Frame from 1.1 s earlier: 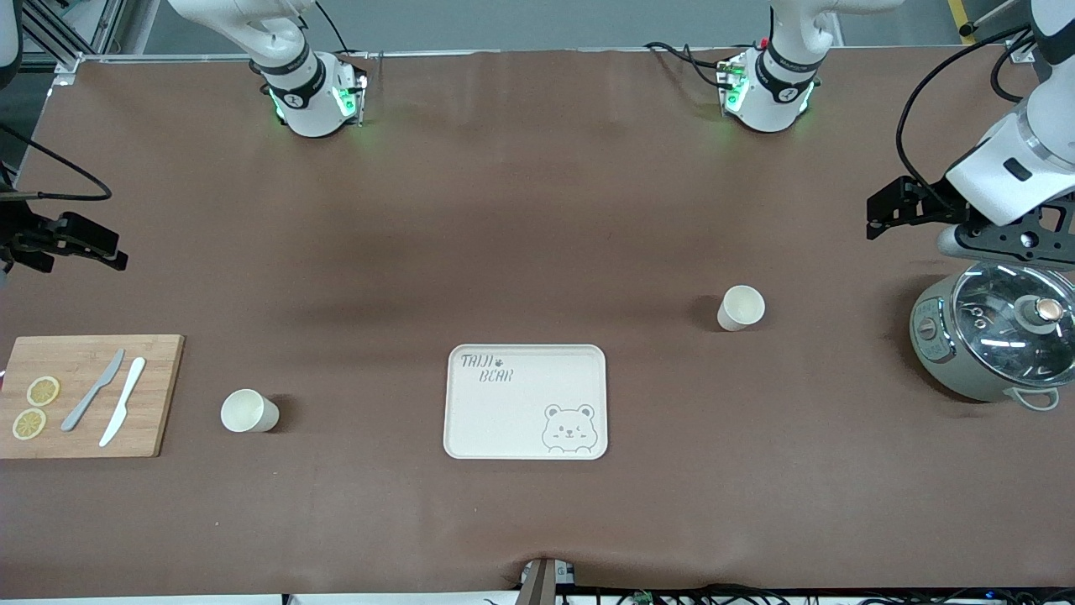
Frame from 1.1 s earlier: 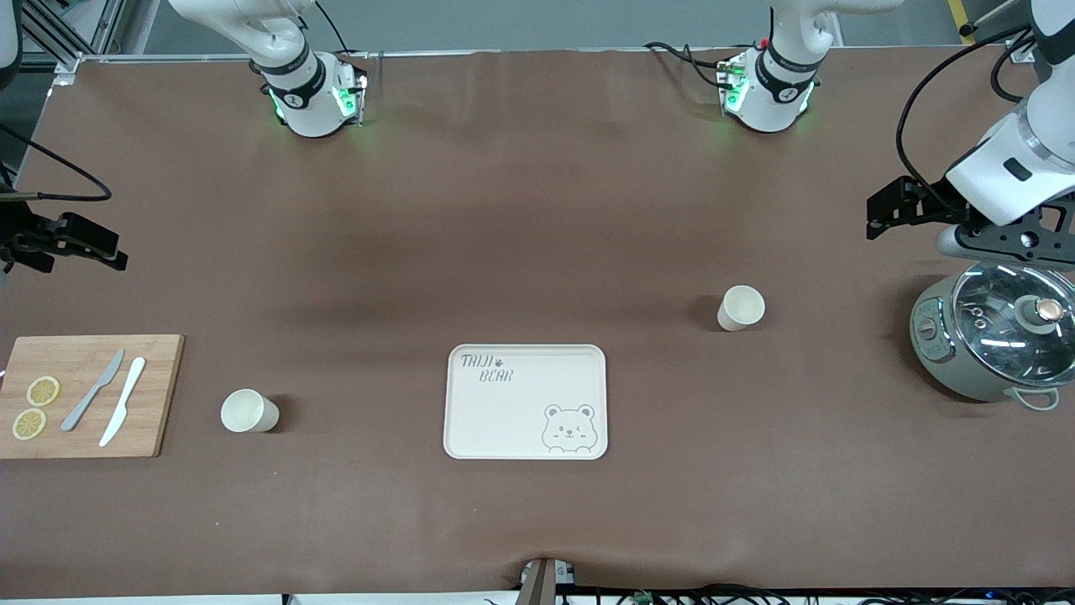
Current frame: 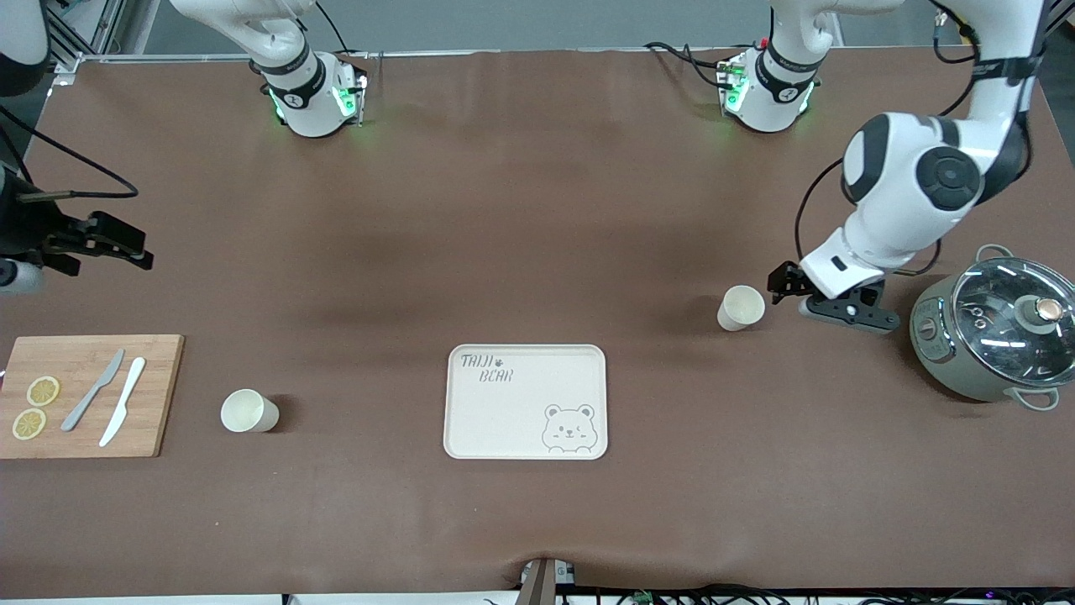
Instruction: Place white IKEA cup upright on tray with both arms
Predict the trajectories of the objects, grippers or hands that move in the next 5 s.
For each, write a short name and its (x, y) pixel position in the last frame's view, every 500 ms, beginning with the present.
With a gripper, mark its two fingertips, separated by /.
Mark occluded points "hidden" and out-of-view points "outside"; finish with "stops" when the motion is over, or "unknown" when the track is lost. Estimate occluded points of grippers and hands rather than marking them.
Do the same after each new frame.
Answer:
white cup: (249, 410) (249, 410) (249, 410) (252, 410) (254, 413) (260, 420) (280, 424) (355, 417) (414, 404) (445, 397) (475, 390)
white cup: (741, 308) (741, 308) (741, 308) (741, 308) (737, 308) (715, 318) (680, 333) (616, 360) (580, 379) (576, 383) (571, 386)
robot's left gripper: (777, 298)/(830, 310) (757, 302)/(804, 312) (747, 309)/(792, 319) (738, 309)/(781, 319) (743, 313)/(753, 316) (745, 326)/(746, 326) (697, 338)/(699, 338) (623, 364)/(625, 363) (595, 379)/(597, 378) (588, 386)/(590, 386) (582, 394)/(601, 390)
robot's right gripper: (82, 270)/(149, 264) (160, 307)/(218, 299) (212, 359)/(263, 354) (242, 393)/(290, 389) (255, 408)/(294, 403) (267, 412)/(271, 411) (286, 421)/(288, 421) (366, 411)/(367, 411) (429, 390)/(430, 389) (475, 376)/(477, 374) (491, 379)/(492, 378)

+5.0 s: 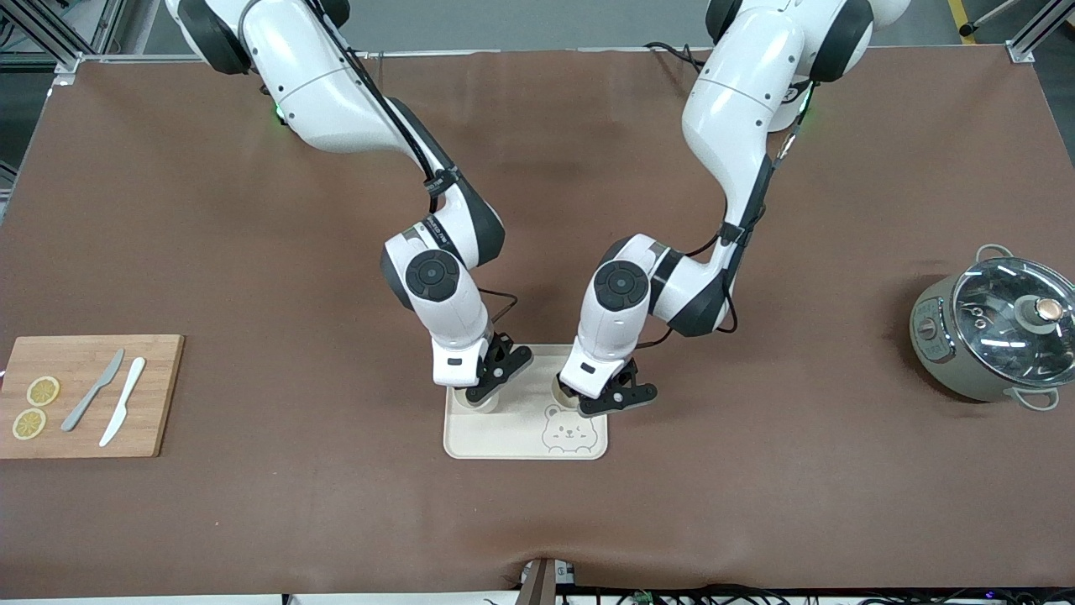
robot's left gripper: (582, 394)/(602, 390) (578, 389)/(623, 377) (631, 381)/(684, 371) (733, 380)/(791, 379) (859, 362)/(919, 371) (858, 349)/(918, 357) (841, 292)/(906, 300) (864, 252)/(934, 263) (854, 243)/(921, 255) stops
robot's right gripper: (491, 380)/(492, 378) (480, 389)/(503, 370) (468, 402)/(508, 371) (380, 417)/(429, 391) (249, 414)/(305, 397) (140, 394)/(200, 385) (64, 331)/(127, 326) (63, 284)/(126, 279) (69, 262)/(132, 256) stops

